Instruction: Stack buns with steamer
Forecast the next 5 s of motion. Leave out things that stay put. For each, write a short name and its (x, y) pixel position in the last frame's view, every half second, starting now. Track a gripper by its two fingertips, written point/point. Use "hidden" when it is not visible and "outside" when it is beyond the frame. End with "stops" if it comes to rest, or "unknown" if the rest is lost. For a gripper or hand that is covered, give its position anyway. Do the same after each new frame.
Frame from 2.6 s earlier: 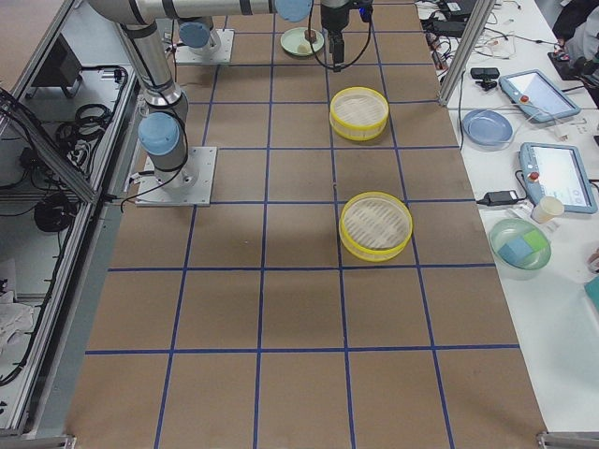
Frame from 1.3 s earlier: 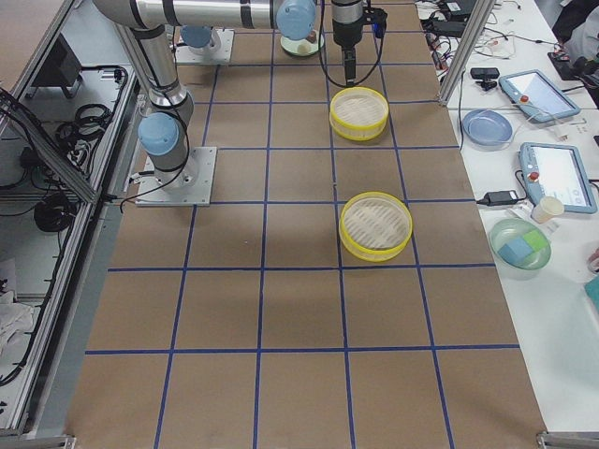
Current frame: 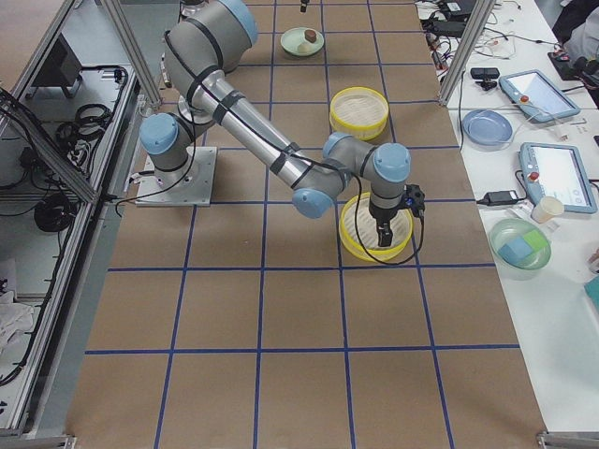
yellow steamer tray: (375, 225) (375, 225) (374, 226) (373, 228) (369, 230) (368, 224) (370, 207) (373, 191) (374, 175) (376, 159) (375, 141)
white bun: (302, 48) (302, 48) (302, 48) (304, 46) (314, 36) (327, 34) (343, 44) (358, 52) hidden hidden hidden
robot's left gripper: (306, 4)/(303, 12) (304, 22)/(299, 28) (307, 35)/(301, 41) (306, 45)/(302, 49) (312, 40)/(311, 41) (329, 21)/(329, 22) (348, 29)/(349, 30) (360, 55)/(361, 56) (359, 84)/(359, 84) (354, 91)/(358, 92) (353, 84)/(364, 86)
robot's right gripper: (376, 217)/(381, 243) (378, 237)/(385, 262) (375, 247)/(380, 266) (373, 254)/(376, 266) (374, 259)/(374, 262) (375, 256)/(375, 258) (373, 241)/(373, 244) (377, 214)/(377, 217) (381, 192)/(381, 195) (379, 182)/(380, 184) (380, 173)/(380, 175)

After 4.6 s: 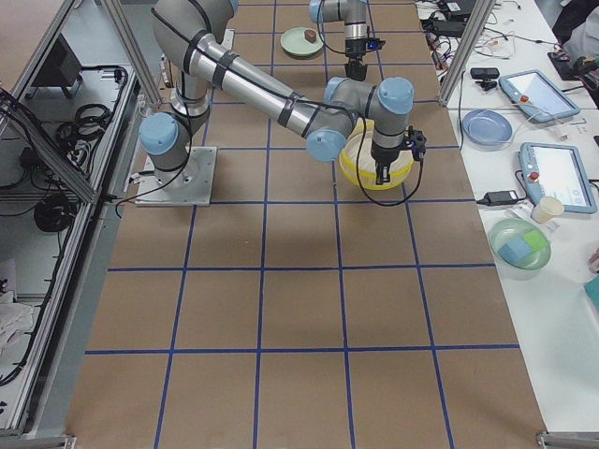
yellow steamer tray: (376, 157) (375, 139) (374, 120) (373, 104) (369, 102) (364, 99) stops
brown bun: (310, 36) (310, 36) (310, 36) (310, 36) hidden hidden hidden (310, 35) (311, 34) (323, 21) (332, 12)
robot's left gripper: (354, 91)/(359, 92) (354, 84)/(365, 85) (360, 69)/(370, 70) (354, 29)/(361, 37) (329, 13)/(332, 23) (315, 19)/(313, 29) (313, 26)/(308, 34) (312, 31)/(308, 38) (312, 32)/(311, 35) (326, 19)/(325, 20) (335, 13)/(335, 14)
robot's right gripper: (379, 181)/(379, 183) (380, 172)/(380, 174) (376, 154)/(376, 156) (369, 119)/(369, 121) (360, 114)/(360, 116) (352, 116)/(351, 118) (356, 114)/(355, 115) (357, 115)/(357, 117) stops

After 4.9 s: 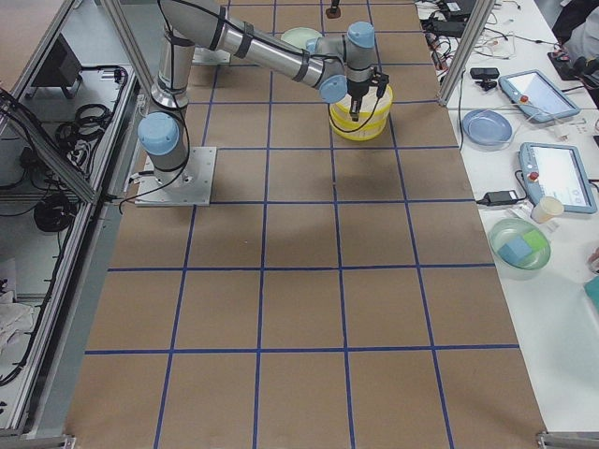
brown bun: (332, 12) hidden hidden hidden hidden (365, 94) (370, 100) stops
robot's left gripper: (333, 13)/(333, 14) (347, 14)/(348, 15) (361, 30)/(362, 30) (361, 55)/(363, 55) (363, 68)/(365, 68) (356, 68)/(371, 66) (358, 46)/(372, 47) (347, 13)/(355, 20) outside outside outside
robot's right gripper: (355, 119)/(355, 120) (354, 119)/(354, 121) (357, 109)/(354, 120) (345, 84)/(342, 101) (328, 63)/(326, 81) (329, 52)/(330, 69) (328, 51)/(330, 68) (323, 52)/(327, 69) stops

